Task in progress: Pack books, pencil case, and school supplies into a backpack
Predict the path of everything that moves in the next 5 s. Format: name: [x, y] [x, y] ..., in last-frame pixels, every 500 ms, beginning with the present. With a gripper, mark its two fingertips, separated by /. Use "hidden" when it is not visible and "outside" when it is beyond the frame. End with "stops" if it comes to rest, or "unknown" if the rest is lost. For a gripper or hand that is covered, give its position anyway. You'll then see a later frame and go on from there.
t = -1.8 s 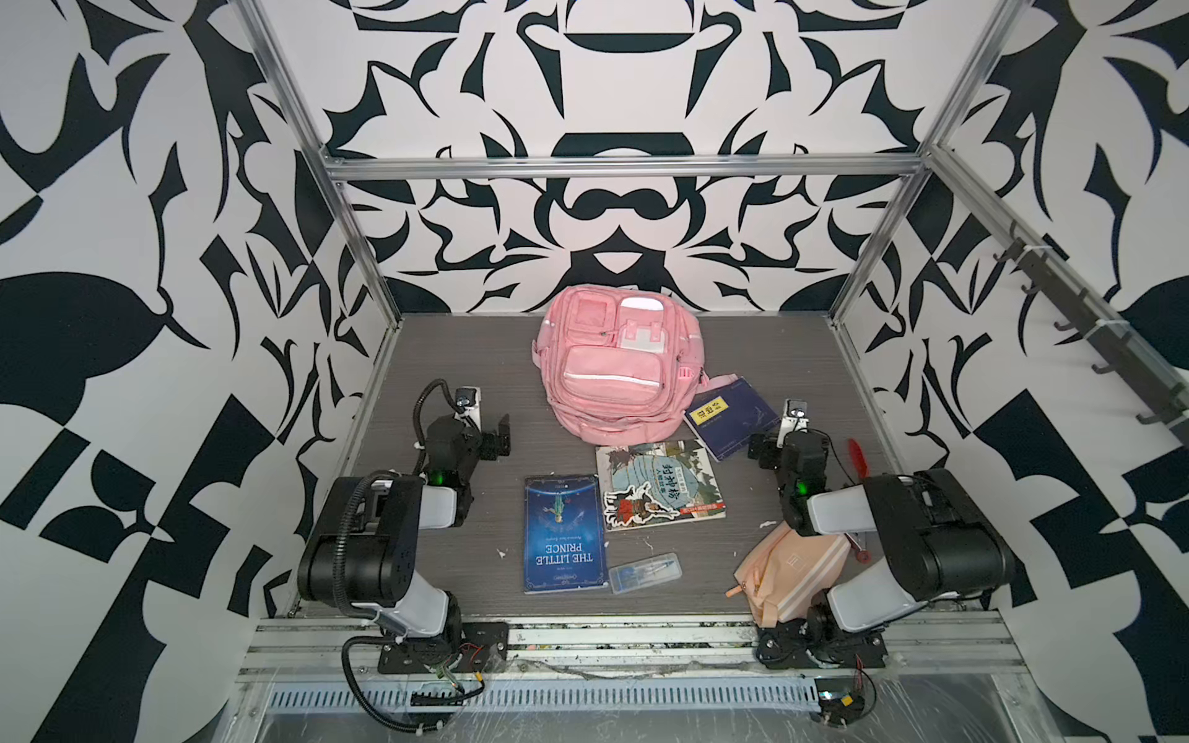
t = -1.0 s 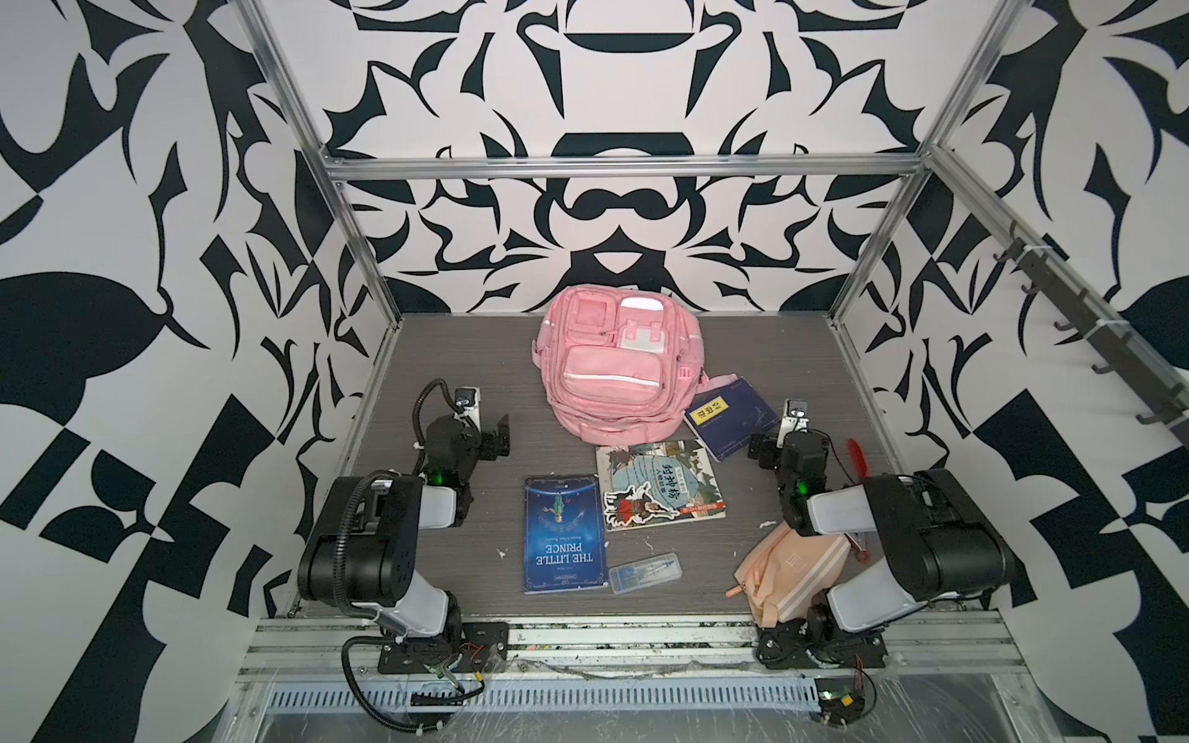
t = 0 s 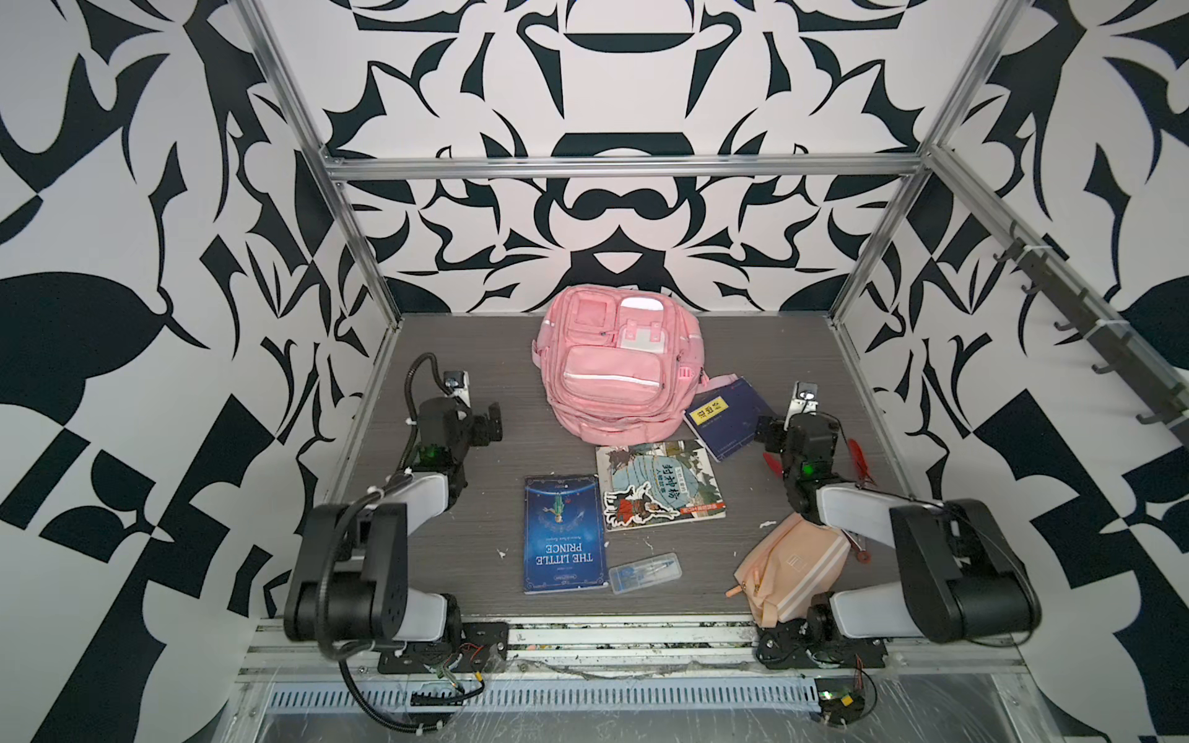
robot's left gripper: [451, 408]/[497, 407] [434, 390]/[485, 384] [523, 436]/[564, 420] [607, 461]/[650, 438] [578, 432]/[613, 405] [581, 435]/[604, 416] [589, 420]/[591, 419] [581, 409]/[583, 407] [581, 422]/[583, 421] [589, 391]/[591, 389] [590, 388]/[592, 386]
robot's right gripper: [771, 412]/[820, 419] [803, 394]/[858, 409] [776, 423]/[827, 438] [692, 463]/[736, 449] [673, 442]/[719, 429] [660, 399]/[706, 384] [678, 406]/[724, 393] [708, 410]/[740, 407] [710, 415]/[723, 416] [709, 393]/[718, 394] [722, 405]/[731, 407]

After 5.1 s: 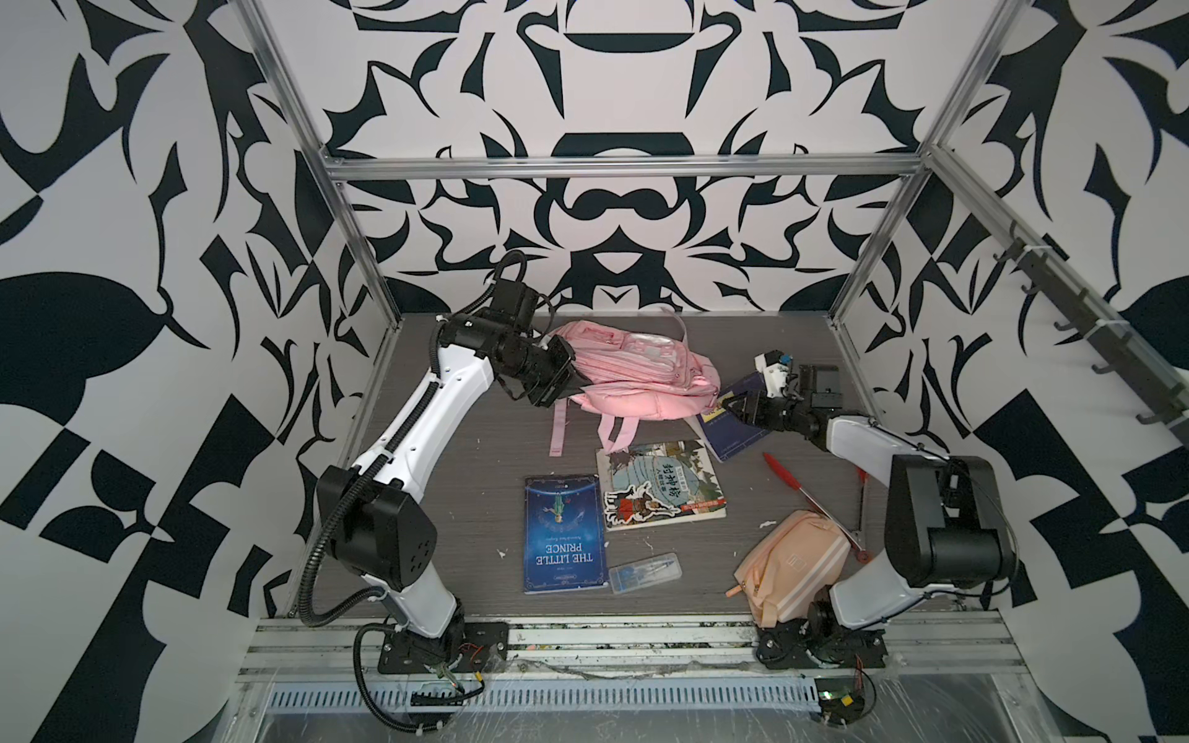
pink backpack: [637, 371] [639, 371] [639, 371] [639, 368] [636, 369] [633, 370] [626, 382] [623, 390] [634, 397] [643, 402] [645, 406]
robot's left gripper: [591, 388]/[592, 386] [592, 390]/[593, 388] [595, 384]/[597, 382] [598, 379]/[600, 377] [600, 379]/[601, 377] [597, 387]/[599, 384] [589, 407]/[590, 405] [577, 435]/[578, 433] stops
robot's right gripper: [725, 403]/[735, 406] [722, 398]/[729, 400] [715, 396]/[722, 398] [711, 395]/[717, 398] [706, 396]/[709, 399] [707, 395]/[707, 396] [711, 394]/[712, 395] [690, 419]/[691, 419] [644, 458]/[644, 458] [630, 470]/[631, 470] [635, 478]/[636, 478]

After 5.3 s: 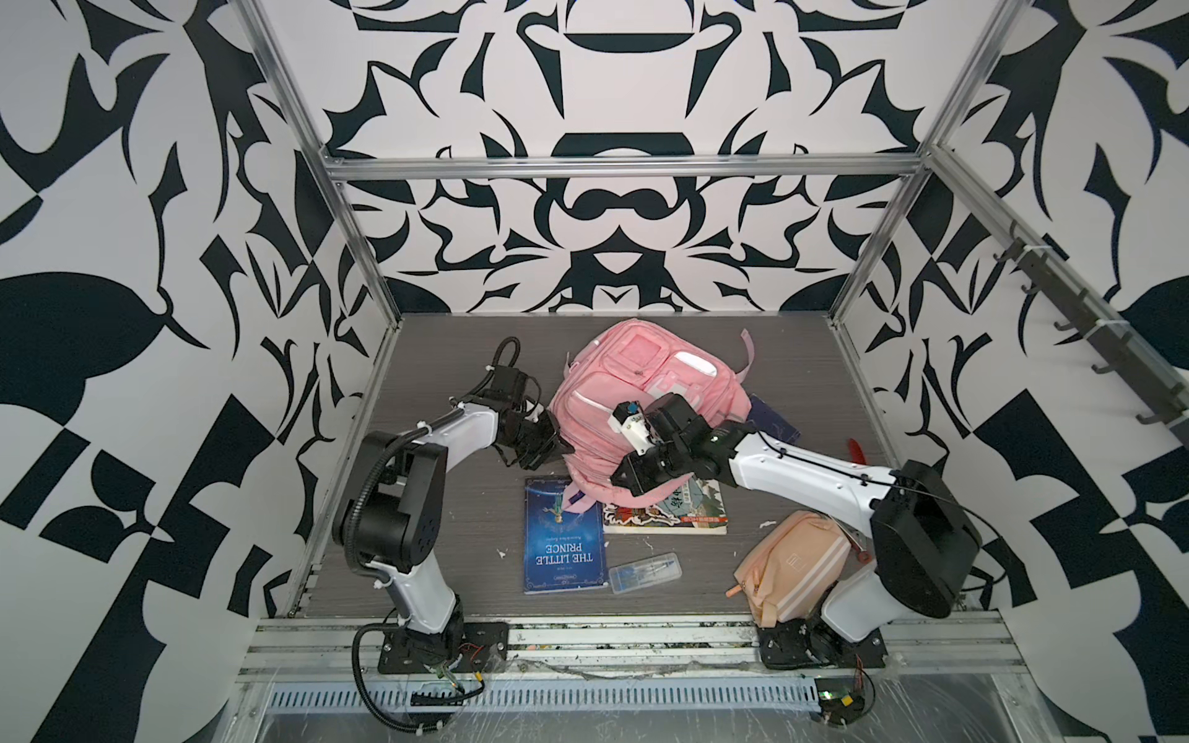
robot's left gripper: [572, 453]/[574, 451] [544, 461]/[580, 434] [545, 483]/[570, 465] [574, 479]/[596, 468] [585, 495]/[603, 485] [595, 487]/[604, 481] [598, 480]/[611, 470] [601, 453]/[610, 447] [593, 470]/[609, 465] [595, 472]/[609, 470] [604, 482]/[614, 479]
robot's right gripper: [611, 482]/[612, 481] [603, 477]/[604, 477] [612, 479]/[634, 462] [638, 500]/[655, 477] [638, 491]/[643, 484] [640, 489]/[640, 488] [640, 489]/[641, 489] [641, 490]/[641, 490] stops

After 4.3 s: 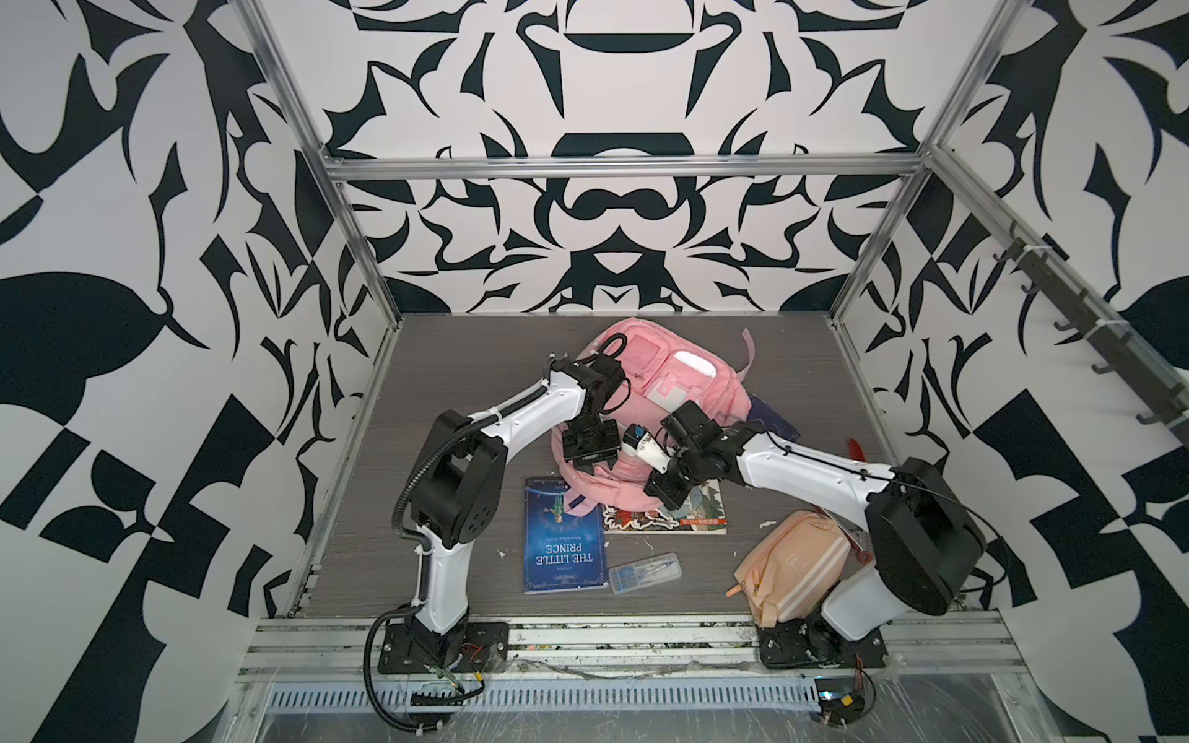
robot's left gripper: [594, 473]/[612, 468] [599, 477]/[611, 474] [611, 481]/[615, 480] [612, 470]/[615, 469] [581, 458]/[583, 457] [545, 432]/[548, 431] [542, 411]/[544, 409] [555, 400]/[557, 399] [554, 388]/[556, 387] [523, 369]/[525, 368] [526, 371]/[527, 369]
robot's right gripper: [643, 492]/[643, 492] [647, 493]/[647, 493] [649, 493]/[649, 493] [650, 494]/[650, 493] [651, 492]/[651, 491] [653, 482]/[654, 481] [622, 445]/[650, 412] [584, 450]/[607, 419] [602, 420]/[602, 419] [626, 411]/[627, 410] [637, 406]/[638, 405]

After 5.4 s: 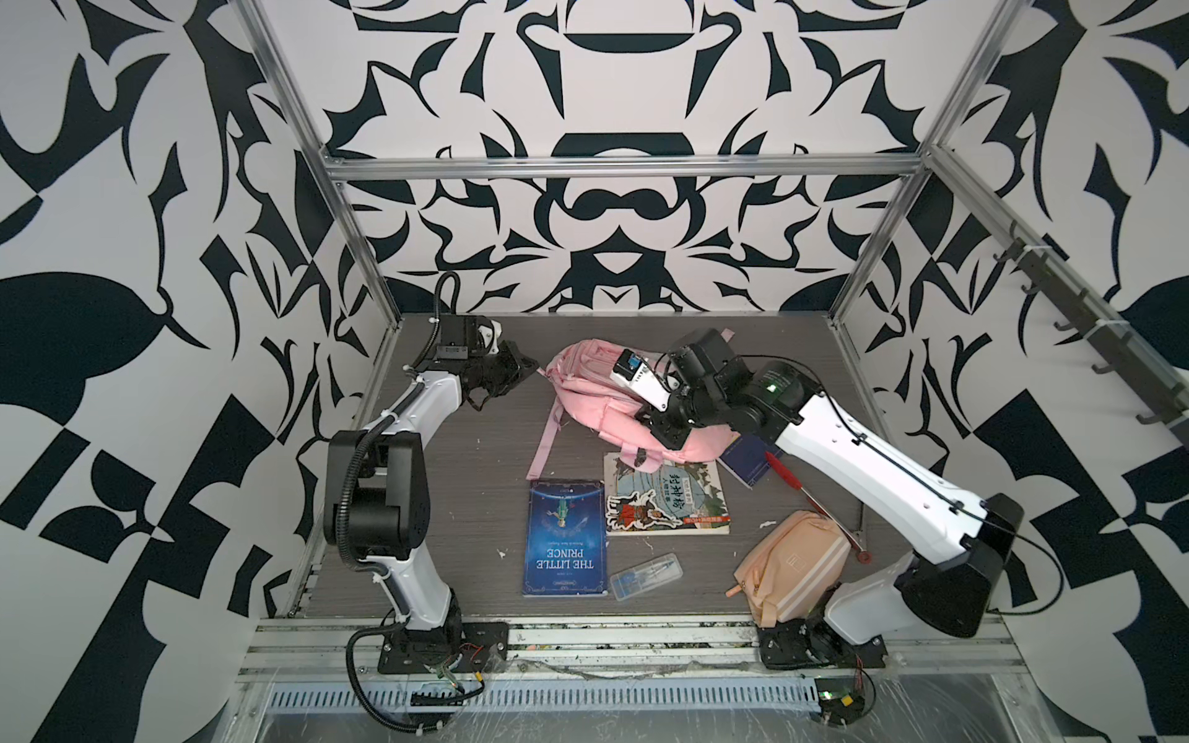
blue Little Prince book: [565, 537] [565, 537] [565, 537] [565, 537] [565, 537] [576, 528] [577, 524] [570, 524] [559, 522] [614, 491] [669, 460]
robot's left gripper: [534, 366]/[536, 364] [488, 422]/[515, 393] [499, 506]/[524, 472] [510, 532]/[541, 497] [509, 581]/[543, 551] [537, 562]/[553, 547] [544, 558]/[548, 554] [538, 560]/[543, 556] [532, 563]/[538, 558] [516, 541]/[546, 518] [549, 407]/[589, 408]
robot's right gripper: [636, 414]/[637, 413] [606, 429]/[607, 429] [600, 447]/[614, 434] [581, 408]/[600, 391] [580, 428]/[601, 412] [606, 502]/[629, 498] [615, 541]/[640, 542] [587, 537]/[610, 541] [568, 532]/[583, 535] [577, 511]/[580, 511] [691, 429]/[693, 430]

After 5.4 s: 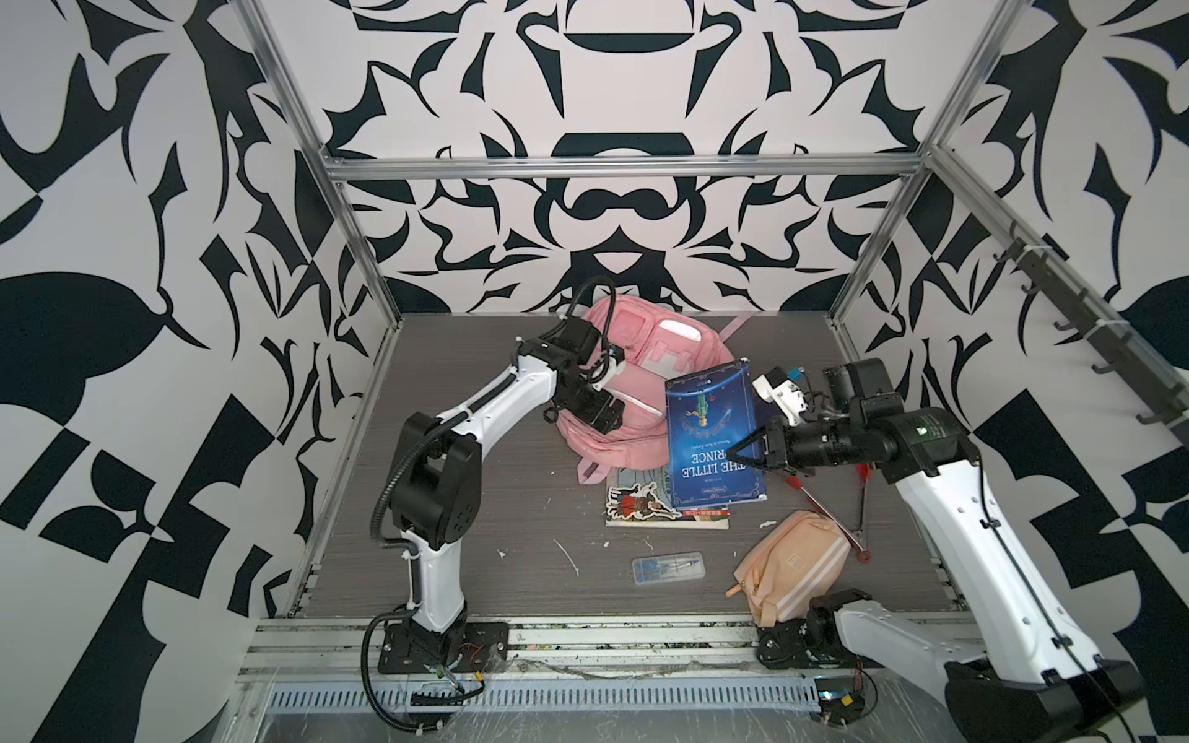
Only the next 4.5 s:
pink backpack: [639, 383] [640, 380] [642, 377] [643, 374] [643, 373] [644, 373] [647, 371] [650, 369] [630, 390] [599, 416]
blue Little Prince book: [713, 435] [714, 439] [716, 449] [719, 458] [716, 453] [714, 450] [715, 450] [719, 452] [710, 451] [677, 449]
colorful illustrated book: [665, 489] [665, 489] [665, 489] [665, 489] [665, 489] [665, 489] [665, 489] [665, 489] [678, 499] [689, 506]
robot's left gripper: [588, 405]/[620, 424] [582, 420]/[610, 445] [569, 412]/[593, 434] [568, 396]/[593, 418] [558, 400]/[581, 423] [559, 408]/[581, 431] [573, 391]/[597, 427] [605, 411]/[605, 411] [609, 374]/[611, 375] [595, 371]/[597, 371]

